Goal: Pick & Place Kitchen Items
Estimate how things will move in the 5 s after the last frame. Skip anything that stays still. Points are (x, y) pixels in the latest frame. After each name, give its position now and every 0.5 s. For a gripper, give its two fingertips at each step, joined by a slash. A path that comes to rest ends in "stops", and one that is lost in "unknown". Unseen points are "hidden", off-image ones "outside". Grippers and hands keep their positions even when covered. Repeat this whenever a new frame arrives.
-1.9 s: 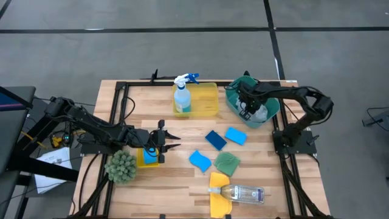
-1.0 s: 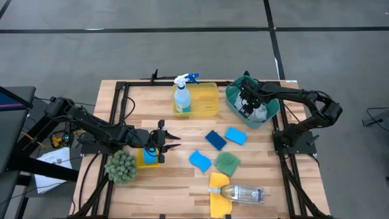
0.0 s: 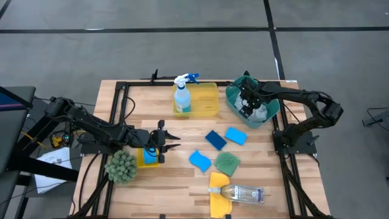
robot's right gripper: (245, 111)/(251, 105) (247, 104)/(254, 99) (247, 101)/(254, 95) (247, 100)/(255, 93) (246, 101)/(248, 99) (246, 100)/(246, 99) (239, 112)/(239, 112) (231, 125)/(231, 125) (230, 137)/(230, 137) (236, 140)/(239, 137) (237, 142)/(241, 138)

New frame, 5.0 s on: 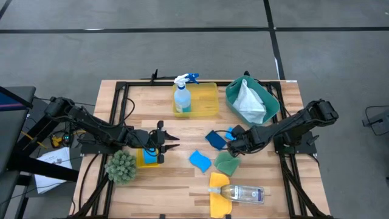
blue rectangular sponge: (236, 136) (236, 136) (236, 136) (237, 136) (239, 135) (236, 137) (227, 145) (225, 159) (223, 173) (218, 180) (213, 183)
robot's left gripper: (180, 140)/(180, 144) (180, 140)/(180, 144) (180, 140)/(180, 144) (180, 140)/(180, 144) (180, 140)/(180, 144) (180, 140)/(180, 144) (180, 144)/(180, 149) (180, 151)/(179, 156) (181, 160)/(179, 169) (197, 163)/(194, 174) (198, 168)/(195, 177)
robot's right gripper: (237, 142)/(241, 138) (236, 143)/(240, 141) (237, 142)/(240, 140) (239, 143)/(240, 141) (242, 142)/(242, 142) (239, 142)/(239, 142) (232, 150)/(232, 150) (230, 166)/(230, 166) (229, 178)/(229, 178) (224, 180)/(224, 180) (218, 182)/(218, 182)

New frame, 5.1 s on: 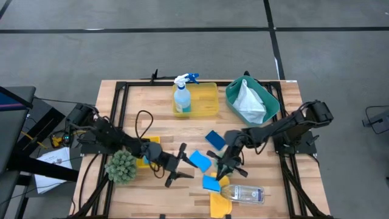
blue rectangular sponge: (211, 184) (209, 166) (206, 152) (204, 151) (200, 151) (196, 151) (196, 150) (195, 151) stops
robot's left gripper: (198, 168)/(195, 177) (195, 156)/(194, 162) (194, 143)/(195, 148) (194, 144)/(195, 148) (191, 141)/(193, 145) (192, 142)/(194, 146) (192, 142)/(194, 145) stops
robot's right gripper: (216, 182)/(216, 182) (208, 164)/(208, 164) (214, 155)/(214, 155) (211, 151)/(211, 151) (203, 151)/(203, 151) (202, 149)/(202, 149) (202, 148)/(202, 148) (202, 149)/(202, 149) (202, 150)/(200, 146) (203, 150)/(199, 140) (211, 143)/(209, 133)

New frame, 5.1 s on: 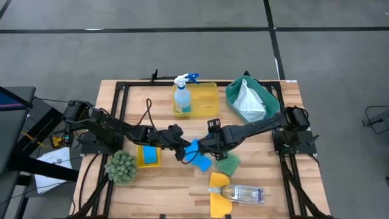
blue rectangular sponge: (193, 149) (192, 148) (192, 148) (192, 143) (192, 138) (180, 146) (166, 156) (166, 161) (174, 162) (180, 165) (184, 165)
robot's left gripper: (191, 144)/(191, 144) (189, 143)/(189, 143) (189, 142)/(189, 142) (190, 138)/(190, 138) (189, 132)/(189, 132) (181, 141)/(181, 141) (170, 154)/(170, 154) (164, 155)/(164, 155) (178, 149)/(178, 149) (187, 161)/(187, 161) (187, 161)/(187, 161)
robot's right gripper: (214, 142)/(212, 132) (220, 143)/(220, 132) (229, 140)/(230, 130) (230, 139)/(232, 130) stops

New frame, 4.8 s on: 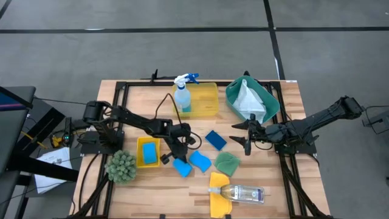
blue rectangular sponge: (182, 167) (187, 162) (192, 158) stops
robot's left gripper: (186, 163)/(186, 163) (192, 158)/(192, 158) (196, 154)/(192, 158) (196, 146)/(195, 151) (188, 144)/(191, 146) (195, 150)/(198, 151) (195, 153)/(197, 153) (199, 166)/(200, 165) (193, 169)/(196, 168) (190, 166)/(193, 165) (190, 166)/(193, 165)
robot's right gripper: (229, 136)/(231, 127) (229, 137)/(231, 128) (229, 138)/(231, 128) (229, 138)/(231, 128) (229, 138)/(231, 128) (229, 138)/(231, 128) (229, 138)/(231, 128) (229, 139)/(231, 130) (229, 153)/(230, 143) stops

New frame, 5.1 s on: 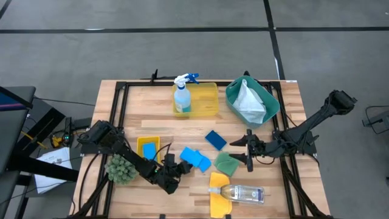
blue rectangular sponge: (191, 156) (191, 156) (192, 156) (193, 155) (196, 154) (199, 161) (192, 168) (170, 157) (161, 148) (161, 144) (159, 140)
robot's left gripper: (190, 167)/(193, 166) (189, 165)/(192, 164) (189, 163)/(192, 161) (189, 161)/(190, 161) (190, 159)/(190, 159) (195, 165)/(195, 165) (185, 167)/(185, 167) (165, 151)/(165, 151) (154, 142)/(154, 142) (156, 140)/(156, 140) (149, 142)/(149, 142)
robot's right gripper: (229, 155)/(230, 145) (229, 156)/(230, 146) (230, 157)/(230, 147) (230, 157)/(230, 147) (230, 157)/(230, 147) (230, 157)/(230, 147) (230, 157)/(230, 147) (230, 156)/(230, 146) (228, 148)/(230, 139) (227, 142)/(230, 133) (227, 142)/(230, 133)

